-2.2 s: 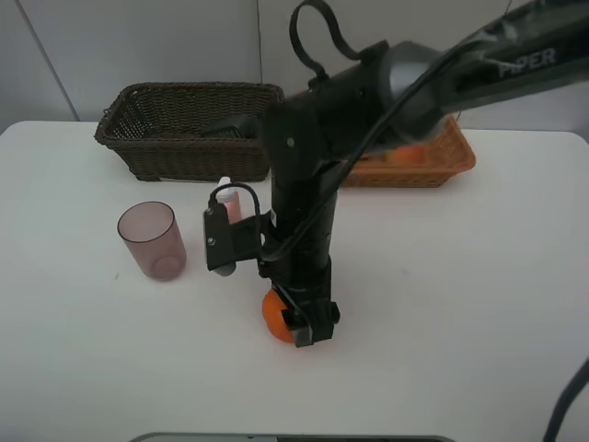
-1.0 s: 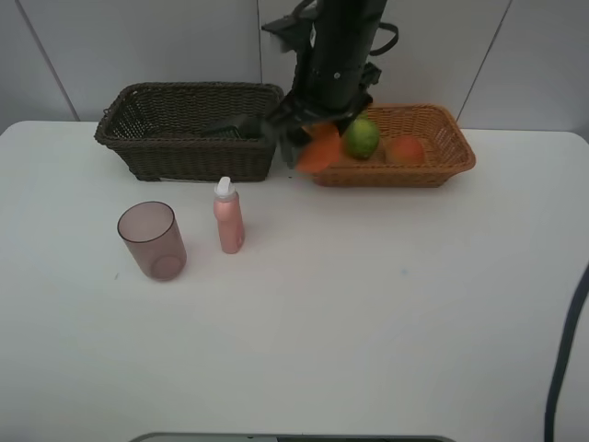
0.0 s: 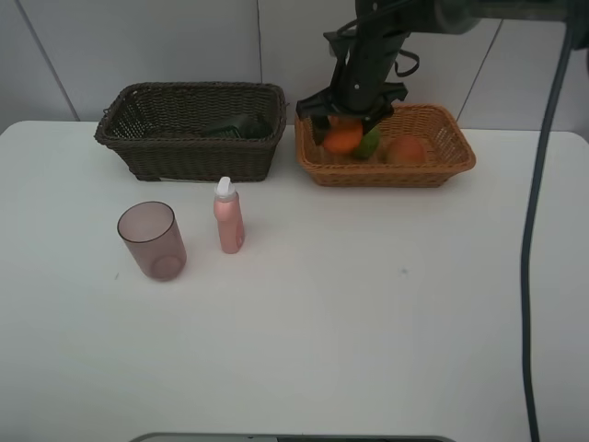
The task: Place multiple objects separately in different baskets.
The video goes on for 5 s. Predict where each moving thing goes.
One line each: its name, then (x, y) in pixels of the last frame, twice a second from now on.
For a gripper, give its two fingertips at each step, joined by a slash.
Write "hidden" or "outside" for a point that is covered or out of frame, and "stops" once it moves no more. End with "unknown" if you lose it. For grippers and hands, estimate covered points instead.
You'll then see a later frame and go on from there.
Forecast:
orange: (342, 134) (340, 137) (332, 144) (328, 148) stops
right gripper: (319, 144)/(365, 134) (320, 141)/(368, 132) (321, 132)/(376, 125) (321, 127)/(380, 121) outside outside outside outside outside outside outside

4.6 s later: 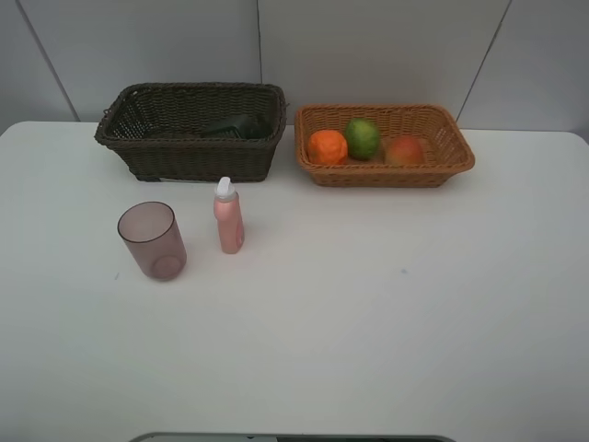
left gripper: outside outside outside outside outside (4, 148)/(39, 154) (32, 171)/(104, 180) (82, 190)/(143, 205) (94, 207)/(152, 225) (103, 224)/(155, 239) (115, 223)/(156, 237)

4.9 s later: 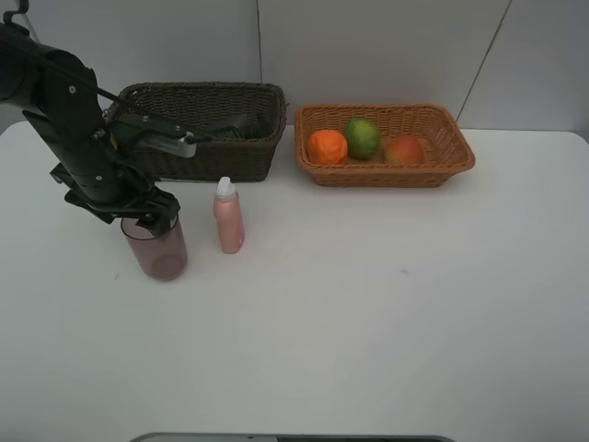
translucent pink cup: (155, 241) (158, 231) (160, 226) (160, 226) (157, 198) (156, 124) (158, 67) (167, 90) (179, 113) stops
left gripper: (109, 223)/(157, 239) (131, 222)/(152, 229) (141, 221)/(150, 224) (141, 221)/(150, 224) (136, 190)/(145, 192) (127, 113)/(138, 110) (129, 61)/(139, 55) (142, 84)/(152, 82) (156, 107)/(165, 108) (153, 112)/(171, 114) (122, 75)/(173, 82)

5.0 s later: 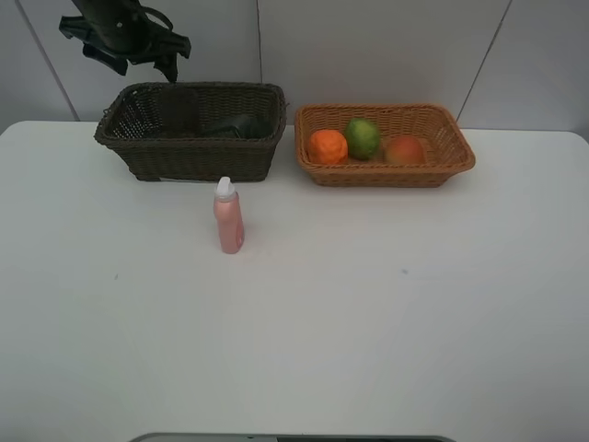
pink bottle with white cap: (229, 216) (229, 216) (229, 216) (229, 216) (229, 216) (229, 217) (230, 217) (230, 218) (222, 202) (198, 150) (170, 106)
left gripper: (122, 75)/(173, 82) (157, 97)/(213, 103) (181, 133)/(243, 138) (193, 178)/(257, 182) (199, 204)/(261, 208) (209, 211)/(262, 212) (218, 223)/(247, 225) (219, 224)/(245, 226) (211, 206)/(238, 209) (187, 151)/(216, 155) (157, 106)/(188, 109)

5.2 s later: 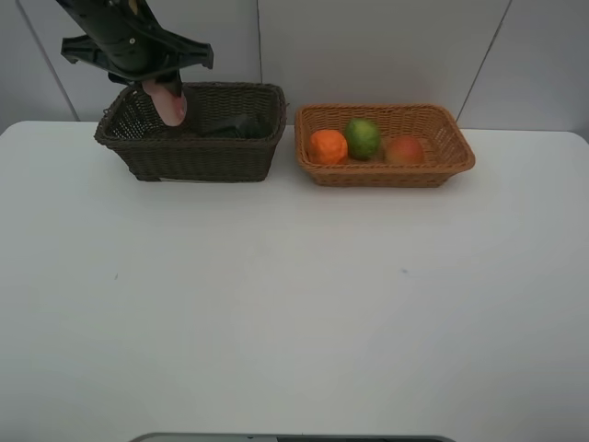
translucent pink cup: (180, 116) (180, 116) (180, 116) (189, 115) (198, 115) (207, 114) stops
pink bottle with white cap: (160, 93) (132, 92) (128, 117) (136, 119) (145, 122) (153, 124) stops
left gripper: (147, 93)/(178, 96) (118, 91)/(148, 93) (112, 114)/(141, 117) (97, 110)/(138, 112) (83, 106)/(135, 108) (68, 102)/(132, 103) (0, 101)/(20, 102) outside outside outside outside

